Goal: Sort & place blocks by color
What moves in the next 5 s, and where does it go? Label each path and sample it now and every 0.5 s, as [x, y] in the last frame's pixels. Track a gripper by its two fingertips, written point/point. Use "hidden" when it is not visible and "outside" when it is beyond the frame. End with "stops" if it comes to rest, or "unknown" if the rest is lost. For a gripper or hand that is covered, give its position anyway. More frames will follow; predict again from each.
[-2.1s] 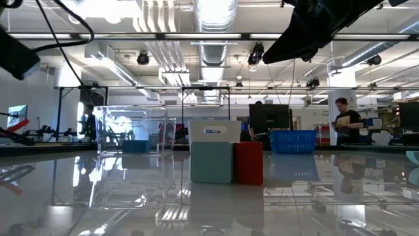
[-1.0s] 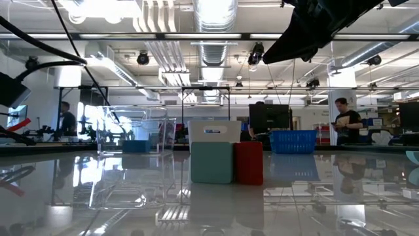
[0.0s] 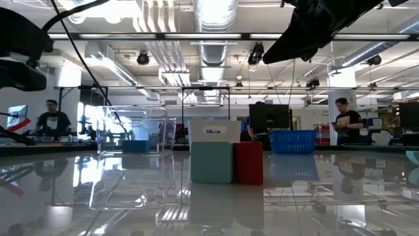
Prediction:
blue block: hidden hidden hidden [16, 138] [91, 104] [152, 94] [157, 114] [153, 132] hidden hidden hidden
robot's left gripper: outside outside outside outside [111, 98]/[98, 100] [153, 94]/[151, 97] [159, 127]/[160, 129] [160, 132]/[160, 134] stops

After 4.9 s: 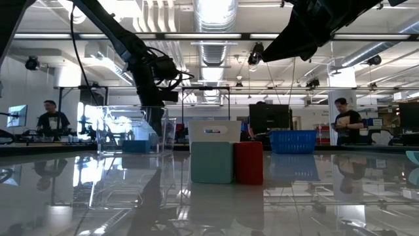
mint green half-round block: [414, 157] [414, 157] [414, 157] [414, 157] [414, 157] [414, 157] [414, 157] [414, 157] [413, 158] [324, 122] [271, 93]
robot's left gripper: [160, 131]/[160, 134] [165, 99]/[166, 101] [183, 48]/[184, 42] [182, 24]/[179, 13] [182, 24]/[179, 13] [182, 23]/[179, 14] [182, 23]/[180, 14] [182, 24]/[180, 16] [182, 24]/[180, 16] [181, 13]/[183, 8] [177, 8]/[181, 4]
robot's right gripper: [265, 57]/[264, 58] [265, 57]/[265, 58] [268, 48]/[268, 51] [278, 27]/[277, 32] [343, 47]/[340, 52] outside outside outside outside [345, 134]/[341, 135] [267, 89]/[268, 91]

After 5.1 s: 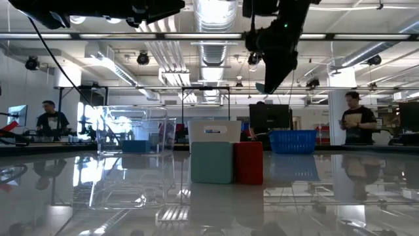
mint green half-round block: [263, 88] [277, 116] hidden hidden hidden hidden hidden hidden hidden hidden hidden
mint green rectangular block: [211, 163] [211, 163] [211, 163] [211, 163] [211, 163] [211, 163] [211, 163] [211, 163] [211, 163] [209, 162] [188, 160]
robot's left gripper: [177, 8]/[181, 4] [177, 9]/[182, 5] [177, 9]/[182, 5] [177, 9]/[182, 5] [178, 9]/[181, 5] [178, 10]/outside [172, 0]/outside [188, 66]/[185, 47] [209, 98]/[209, 91] [225, 128]/[227, 127] [193, 141]/[193, 141]
robot's right gripper: [269, 90]/[271, 91] [286, 115]/[290, 115] [289, 136]/[293, 136] [283, 117]/[289, 118] [265, 77]/[269, 80] [254, 58]/[252, 64] [262, 58]/[256, 63] [258, 55]/[250, 59] [296, 70]/[281, 73] [298, 73]/[284, 76] [292, 64]/[279, 69]

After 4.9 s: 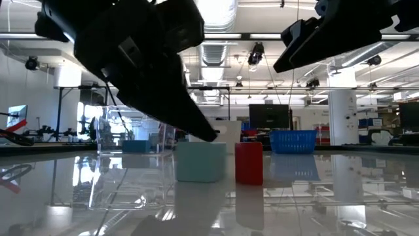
mint green rectangular block: [201, 161] [137, 156] [137, 156] [137, 156] [137, 156] [137, 156] [137, 156] [128, 155] [199, 40] [191, 7] [192, 9]
robot's left gripper: [209, 139]/[209, 139] [141, 112]/[141, 112] [119, 95]/[119, 95] [118, 94]/[118, 94] [105, 126]/[105, 126] [126, 122]/[140, 117] [130, 140]/[160, 132] [135, 159]/[148, 159] [215, 45]/[221, 38] outside outside
robot's right gripper: [292, 64]/[279, 69] [285, 66]/[274, 69] [261, 60]/[255, 59] [260, 50]/[258, 49] [264, 50]/[262, 50] [264, 50]/[262, 50] [265, 51]/[262, 51] [266, 53]/[264, 53] [262, 35]/[259, 37] outside outside

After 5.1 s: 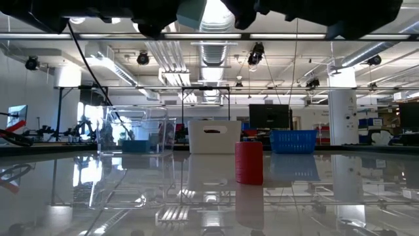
mint green rectangular block: [193, 10] [194, 14] [194, 19] [204, 32] [250, 71] hidden hidden hidden hidden hidden hidden
red cylinder block: [249, 163] [249, 163] [249, 163] [249, 163] [249, 163] [249, 163] [249, 163] [249, 163] [249, 163] [247, 149] [244, 113]
robot's left gripper: outside outside [203, 5]/outside [201, 19]/[203, 5] [181, 36]/[182, 30] [176, 29]/[181, 22] [176, 28]/[182, 18] [176, 38]/[177, 22] [174, 38]/[177, 13] [174, 38]/[176, 17] [176, 35]/[177, 14]
robot's right gripper: outside outside outside outside/[189, 2] [229, 53]/[231, 54] [271, 108]/[275, 107] [274, 123]/[283, 122] [267, 85]/[274, 90] [294, 55]/[279, 67] [278, 134]/[251, 134] [258, 164]/[223, 163]

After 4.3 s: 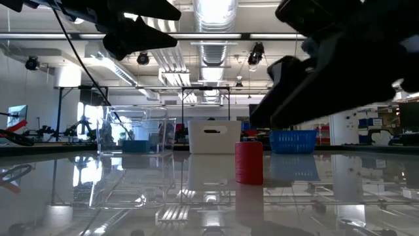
red cylinder block: [249, 163] [245, 128] [242, 92] [238, 56] [226, 99] [217, 133] hidden hidden hidden hidden hidden
robot's left gripper: [174, 39]/[176, 15] [176, 35]/[177, 13] [176, 35]/[177, 14] [176, 28]/[177, 6] [170, 6]/outside [164, 8]/outside [131, 27]/[128, 24] [115, 51]/[115, 51] [104, 56]/[104, 56] [103, 58]/[103, 58] [104, 62]/[104, 62]
robot's right gripper: [273, 118]/[256, 117] [265, 147]/[230, 150] [245, 162]/[225, 162] [217, 55]/[213, 57] [222, 84]/[223, 84] [209, 107]/[216, 109] [227, 89]/[229, 92] [285, 63]/[284, 65] [312, 51]/[311, 51] [320, 46]/[319, 46] [321, 45]/[320, 45]

